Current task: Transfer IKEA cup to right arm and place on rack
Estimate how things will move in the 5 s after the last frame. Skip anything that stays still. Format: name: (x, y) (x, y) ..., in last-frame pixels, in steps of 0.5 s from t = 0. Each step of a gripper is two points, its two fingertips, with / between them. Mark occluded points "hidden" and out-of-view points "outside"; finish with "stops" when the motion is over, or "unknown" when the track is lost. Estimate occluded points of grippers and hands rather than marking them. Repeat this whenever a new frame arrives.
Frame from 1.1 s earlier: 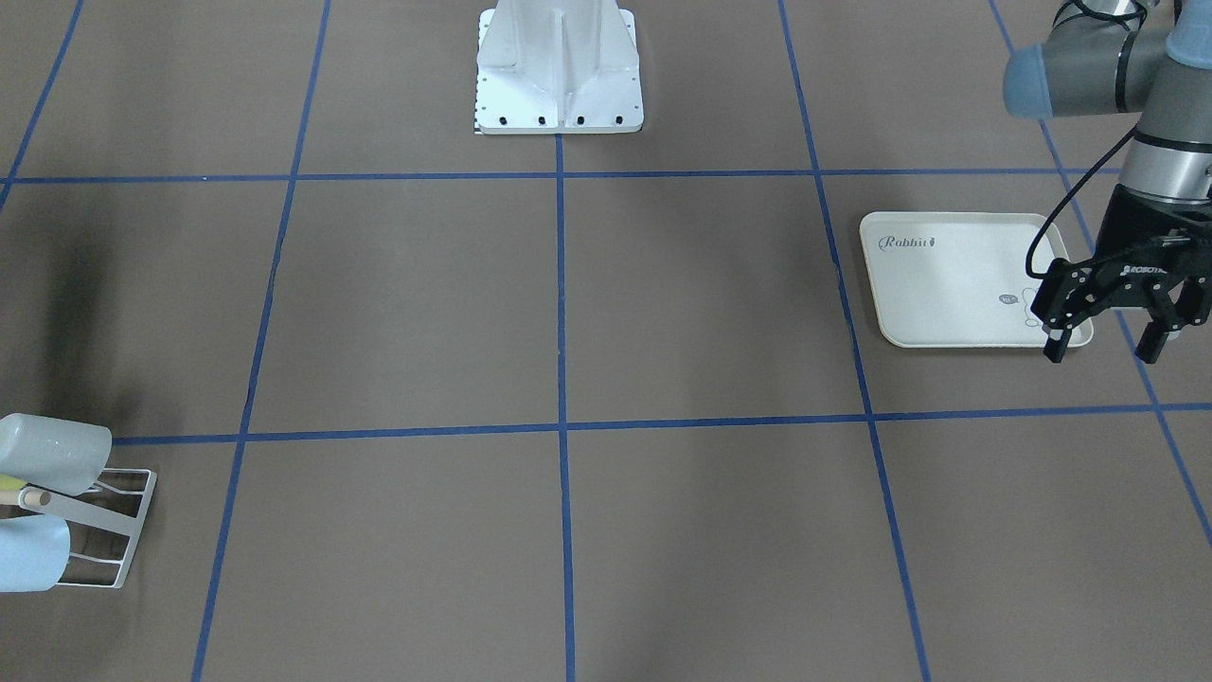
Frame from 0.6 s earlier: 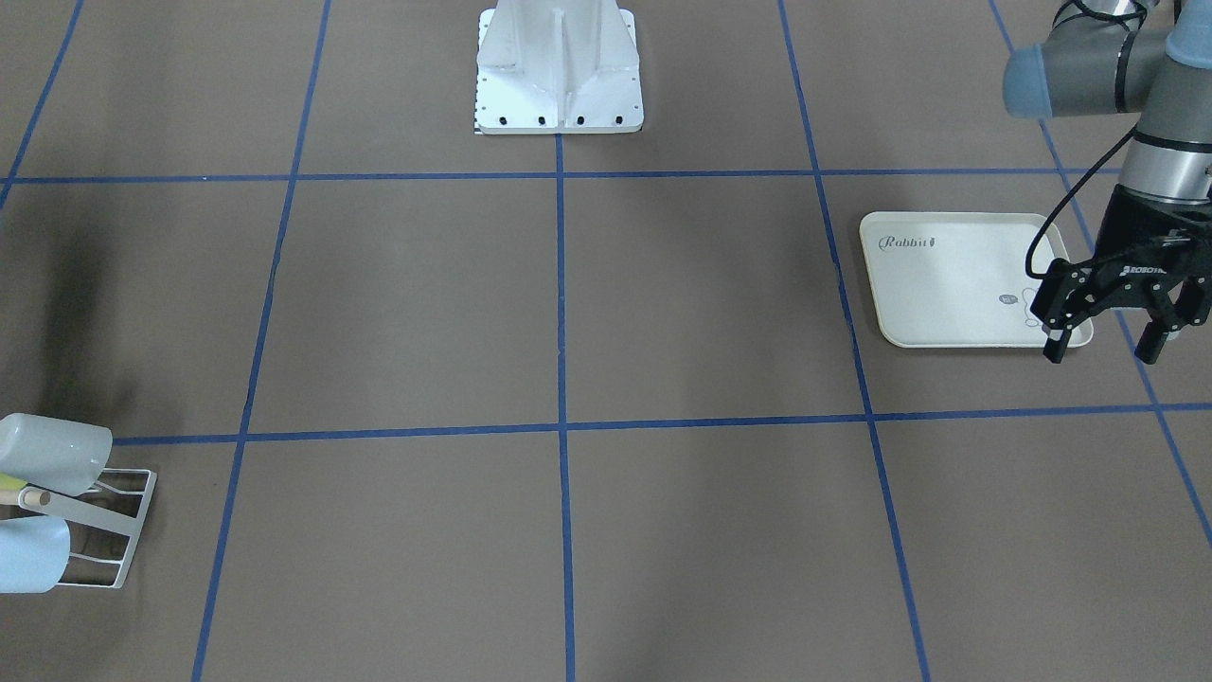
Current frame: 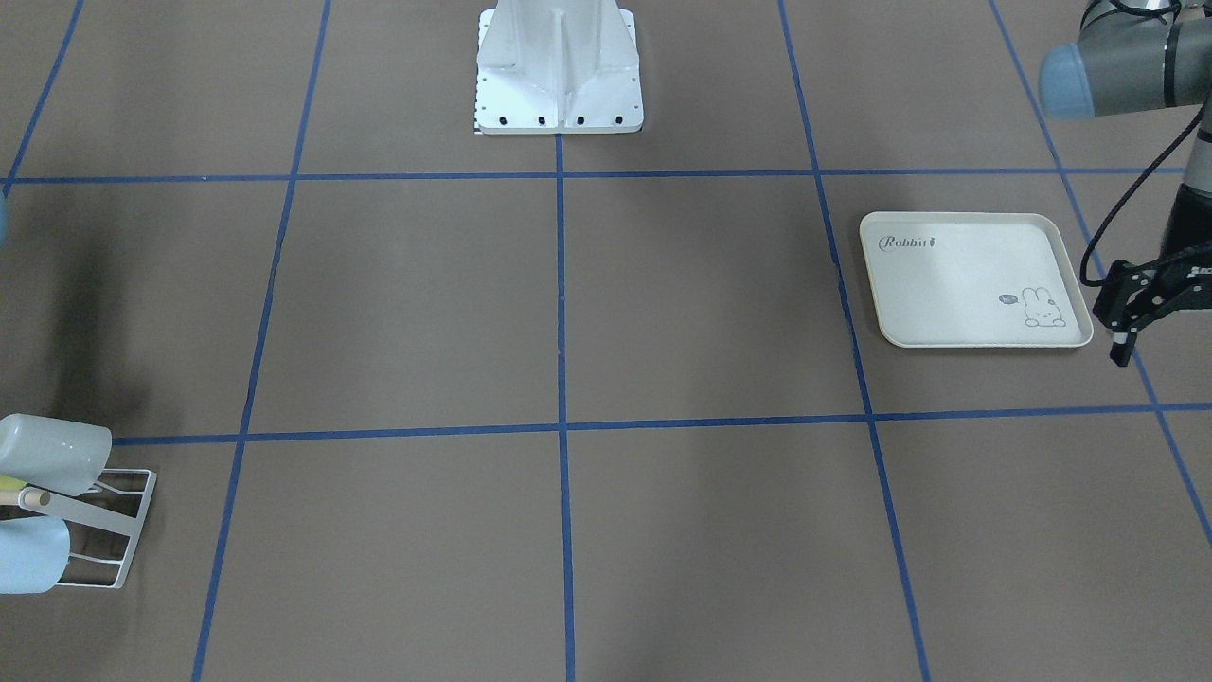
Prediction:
robot's left gripper: (1201, 366)/(1103, 364) outside outside outside outside outside outside outside outside outside outside

